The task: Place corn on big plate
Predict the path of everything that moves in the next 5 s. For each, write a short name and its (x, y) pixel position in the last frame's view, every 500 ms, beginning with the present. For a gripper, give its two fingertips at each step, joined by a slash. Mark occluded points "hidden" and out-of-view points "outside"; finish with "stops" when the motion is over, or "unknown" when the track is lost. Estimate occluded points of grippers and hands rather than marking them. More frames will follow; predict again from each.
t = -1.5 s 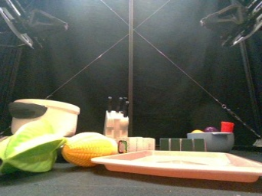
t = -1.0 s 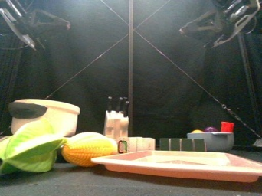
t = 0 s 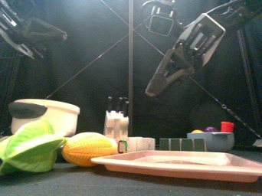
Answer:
yellow toy corn: (89, 149) (86, 150) (83, 150) (83, 149) (75, 149) (66, 149) (95, 77) (42, 151) (37, 150) (32, 150) (31, 149)
green toy starfruit: (29, 148) (28, 148) (28, 148) (27, 147) (12, 146) (1, 144) (1, 144) (0, 144) (0, 143) stops
big pink rectangular plate: (183, 164) (183, 164) (183, 164) (183, 164) (186, 165) (189, 165) (189, 165) (191, 165) stops
right gripper: (147, 93)/(151, 95) (125, 112)/(124, 111) (104, 130)/(97, 127) (90, 147)/(81, 138) (86, 156)/(79, 142) (85, 155)/(79, 142) (112, 75)/(115, 83) (143, 61)/(147, 63) (100, 67)/(109, 82) (58, 73)/(71, 102) (34, 126)/(53, 131)

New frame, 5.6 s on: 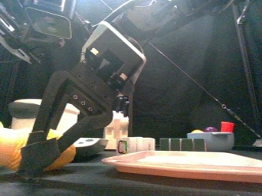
yellow toy corn: (32, 149) (40, 106) (98, 80) (134, 74) (155, 84) (176, 93) (181, 98) (175, 98) (180, 99) (187, 105) (195, 114)
right gripper: (27, 177)/(47, 158) (38, 124)/(55, 123) (94, 82)/(102, 98) (129, 70)/(134, 93) (148, 78)/(157, 101) (168, 87)/(179, 110) (173, 92)/(185, 113) (168, 93)/(178, 112) (173, 97)/(184, 111) (177, 107)/(195, 118) (180, 118)/(205, 126)

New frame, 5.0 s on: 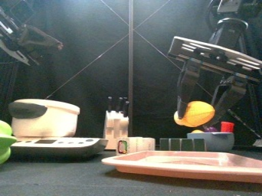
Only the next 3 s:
yellow toy corn: (195, 114) (204, 136) (194, 145) (190, 147) (194, 146) (209, 147) (224, 148)
left gripper: (62, 45)/(61, 48) (61, 47)/(60, 51) (61, 47)/(60, 51) (61, 47)/(60, 51) (59, 50)/(59, 53) (60, 52)/(59, 56) (61, 55)/(60, 58)
right gripper: (180, 118)/(205, 126) (184, 142)/(217, 153) (175, 149)/(206, 161) (169, 149)/(206, 162) (172, 138)/(211, 150) (178, 127)/(215, 137) (183, 116)/(219, 125)

